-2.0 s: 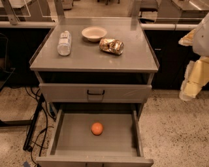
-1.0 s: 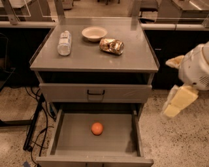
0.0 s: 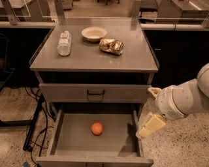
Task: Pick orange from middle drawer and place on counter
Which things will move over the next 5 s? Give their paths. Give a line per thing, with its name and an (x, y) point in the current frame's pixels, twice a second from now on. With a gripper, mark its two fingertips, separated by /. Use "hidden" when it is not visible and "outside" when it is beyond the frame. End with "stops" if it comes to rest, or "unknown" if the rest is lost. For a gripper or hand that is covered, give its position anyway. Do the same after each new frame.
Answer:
robot gripper: (137, 136)/(148, 89) (132, 138)/(143, 93) (126, 139)/(136, 97) (120, 140)/(131, 102) (116, 143)/(127, 108) (112, 146)/(123, 112) (109, 145)/(120, 112) (105, 142)/(117, 112) (99, 142)/(112, 114) (94, 142)/(108, 115) (91, 141)/(105, 115)

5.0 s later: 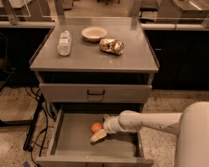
orange: (97, 129) (97, 129) (97, 129) (97, 129) (96, 129) (95, 130) (94, 130) (97, 130) (99, 126) (101, 120) (103, 112)
robot gripper: (91, 141)/(105, 115) (91, 141)/(104, 118) (90, 142)/(103, 121) (90, 142)/(101, 123) (90, 140)/(100, 124) (91, 138)/(99, 125) (91, 138)/(99, 126) (94, 137)/(102, 125) (96, 134)/(104, 121) (98, 128)/(105, 115) (100, 121)/(107, 106)

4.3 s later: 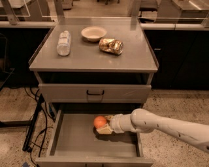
orange: (100, 122) (102, 114) (105, 107) (106, 103) (107, 99) (108, 84) (111, 66) (118, 47) (123, 42) (125, 42) (128, 43)
robot gripper: (97, 131)/(105, 117) (99, 124)/(107, 109) (101, 116)/(109, 100) (103, 113)/(110, 95) (104, 109)/(111, 91) (105, 95)/(112, 76) (108, 77)/(115, 58) (114, 59)/(122, 40) (119, 53)/(127, 35) (120, 53)/(129, 35) (123, 53)/(133, 36)

